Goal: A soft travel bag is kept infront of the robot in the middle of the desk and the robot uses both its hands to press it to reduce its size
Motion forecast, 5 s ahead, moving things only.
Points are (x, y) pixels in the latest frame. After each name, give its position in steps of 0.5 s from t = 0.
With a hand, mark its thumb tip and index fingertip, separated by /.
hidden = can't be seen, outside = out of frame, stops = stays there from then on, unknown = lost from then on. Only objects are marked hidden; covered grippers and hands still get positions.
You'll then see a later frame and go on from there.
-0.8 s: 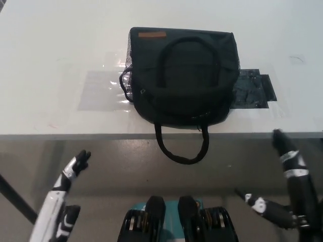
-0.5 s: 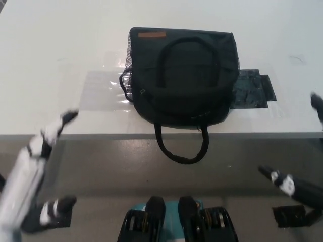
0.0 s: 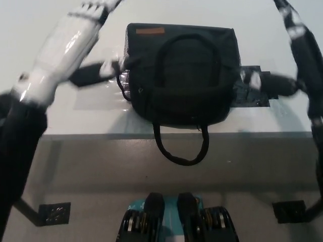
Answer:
black soft travel bag: (182, 78) (181, 77) (181, 76) (180, 76) (178, 84) (176, 94) (173, 97) (175, 96) (176, 89) stops
left robot hand: (140, 60)/(130, 0) (154, 29)/(138, 0) (168, 10)/(146, 1) (185, 33)/(160, 7) (189, 66)/(164, 41) (180, 95)/(157, 67) (177, 105)/(154, 76) (179, 103)/(156, 74) (171, 59)/(150, 29) (159, 79)/(143, 42) (139, 120)/(128, 75)
right robot hand: (232, 74)/(267, 0) (207, 57)/(232, 0) (186, 47)/(204, 0) (182, 58)/(203, 3) (178, 75)/(202, 32) (174, 96)/(195, 62) (171, 105)/(188, 73) (173, 103)/(193, 69) (175, 50)/(197, 0) (191, 65)/(220, 2) (212, 99)/(246, 24)

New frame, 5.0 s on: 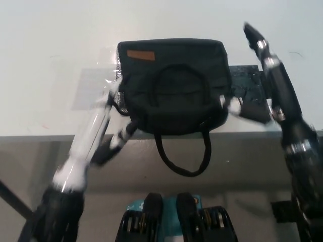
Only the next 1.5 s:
left robot hand: (139, 120)/(128, 75) (77, 224)/(85, 158) (86, 210)/(92, 173) (83, 210)/(89, 179)
right robot hand: (212, 99)/(246, 24) (235, 191)/(280, 118) (210, 205)/(242, 147) (207, 215)/(233, 162)

